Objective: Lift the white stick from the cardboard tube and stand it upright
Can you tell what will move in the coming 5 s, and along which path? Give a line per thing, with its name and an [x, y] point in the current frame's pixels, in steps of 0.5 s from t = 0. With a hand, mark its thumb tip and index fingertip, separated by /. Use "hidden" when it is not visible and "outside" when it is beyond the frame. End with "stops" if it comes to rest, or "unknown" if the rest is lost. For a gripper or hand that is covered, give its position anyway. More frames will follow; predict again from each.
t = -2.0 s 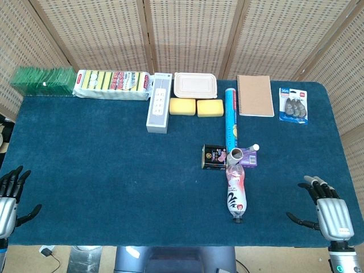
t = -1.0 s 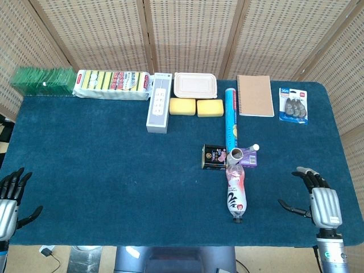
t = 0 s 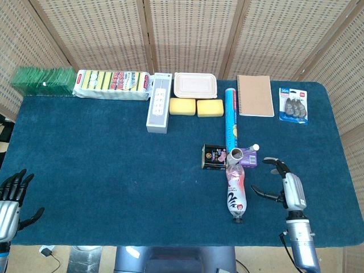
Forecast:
clear stick with white cap: [244, 154] [244, 153] [242, 150] [243, 152] [244, 153] [241, 155] [237, 155] [235, 154] [234, 156] stops
right robot hand: [251, 185]/[263, 162] [243, 175]/[254, 151] [239, 169]/[249, 145] [238, 164]/[249, 141] [235, 163]/[246, 142] [229, 165]/[238, 144] [228, 163]/[233, 144] [225, 160]/[229, 146] [222, 157]/[226, 145] [222, 152]/[225, 143] [222, 148]/[225, 143]

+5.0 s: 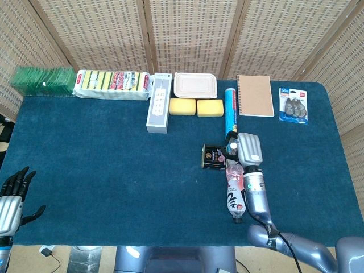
clear stick with white cap: [232, 154] [231, 154] [231, 153] [231, 151] [231, 150] [231, 148] [232, 145] [233, 143] [236, 142] [238, 142] [247, 140]
right robot hand: [222, 148]/[225, 143] [220, 148]/[226, 142] [219, 146]/[225, 141] [218, 144]/[225, 140] [218, 140]/[225, 138] [217, 137]/[224, 135] [216, 133]/[224, 132] [217, 129]/[224, 128] [218, 126]/[225, 126] [220, 124]/[228, 125] [232, 118]/[240, 121]

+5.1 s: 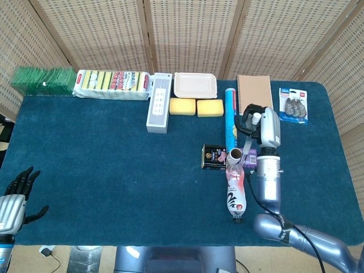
clear stick with white cap: [249, 140] [259, 139] [262, 136] [265, 137] [260, 144] [256, 147] [256, 149] [260, 148] [262, 147] [255, 145] [240, 144]
right robot hand: [235, 116]/[243, 120] [246, 114]/[254, 118] [248, 110]/[257, 116] [250, 112]/[258, 118] [241, 123]/[248, 128] [237, 124]/[245, 130] [238, 126]/[245, 131] [242, 125]/[250, 130] [244, 124]/[251, 130] [237, 121]/[245, 127] [223, 119]/[231, 126]

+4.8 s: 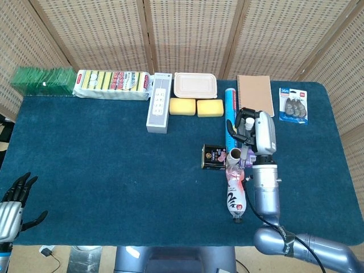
clear stick with white cap: [245, 144] [231, 144] [227, 139] [235, 131] [240, 131] [240, 132] [242, 132] [244, 132] [244, 134] [244, 136] [242, 139]
left robot hand: [47, 212]/[38, 177] [46, 210]/[36, 175] [45, 209]/[34, 175] [46, 204]/[35, 170] [45, 202]/[34, 168] [48, 203]/[38, 169] [50, 203]/[40, 169] [51, 204]/[40, 170] [52, 205]/[42, 171] [53, 206]/[45, 171] [55, 206]/[47, 172]
right robot hand: [228, 120]/[236, 126] [216, 119]/[224, 125] [213, 112]/[221, 118] [221, 104]/[229, 109] [226, 105]/[234, 110] [226, 106]/[234, 111] [229, 107]/[237, 112] [231, 106]/[239, 112] [233, 109]/[240, 114] [233, 111]/[240, 116] [229, 114]/[237, 119]

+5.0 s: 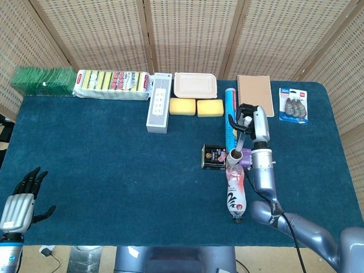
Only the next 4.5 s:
clear stick with white cap: [242, 139] [239, 142] [239, 142] [239, 144] [237, 146] stops
left robot hand: [55, 206]/[47, 172] [55, 206]/[47, 171] [54, 206]/[46, 171] [54, 206]/[46, 171] [54, 206]/[46, 171] [56, 204]/[49, 170] [60, 201]/[55, 166] [59, 197]/[55, 162] [56, 200]/[51, 165] [52, 205]/[47, 169]
right robot hand: [229, 114]/[237, 119] [226, 118]/[234, 122] [225, 120]/[233, 123] [226, 123]/[235, 126] [228, 123]/[235, 125] [233, 123]/[238, 125] [248, 128]/[251, 122] [264, 152]/[268, 132] [277, 182]/[281, 157] [289, 212]/[292, 185]

